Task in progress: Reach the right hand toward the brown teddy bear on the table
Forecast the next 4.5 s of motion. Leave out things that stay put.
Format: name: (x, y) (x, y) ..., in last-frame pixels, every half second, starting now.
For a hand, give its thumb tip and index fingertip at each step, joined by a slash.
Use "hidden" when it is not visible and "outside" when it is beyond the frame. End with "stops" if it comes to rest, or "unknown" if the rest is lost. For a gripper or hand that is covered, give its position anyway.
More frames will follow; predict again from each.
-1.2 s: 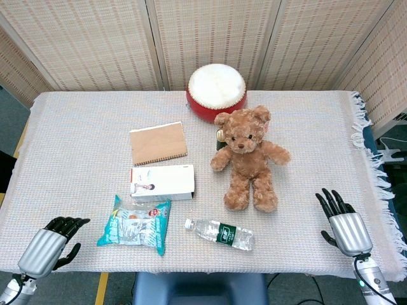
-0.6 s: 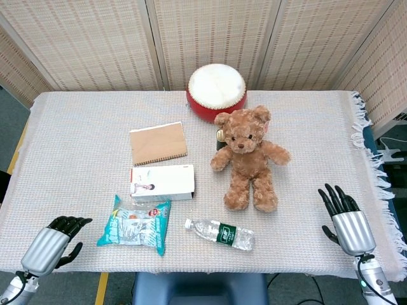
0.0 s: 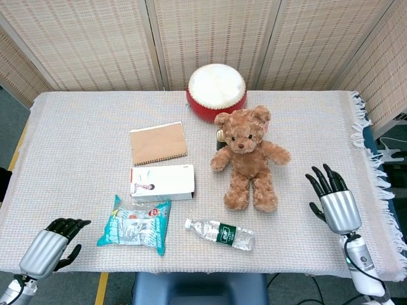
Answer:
right robot hand: (311, 203)/(307, 175) (299, 175)/(296, 151) (289, 166)/(286, 144) (283, 164)/(280, 144) (283, 165)/(281, 146) (286, 166)/(283, 146) stops

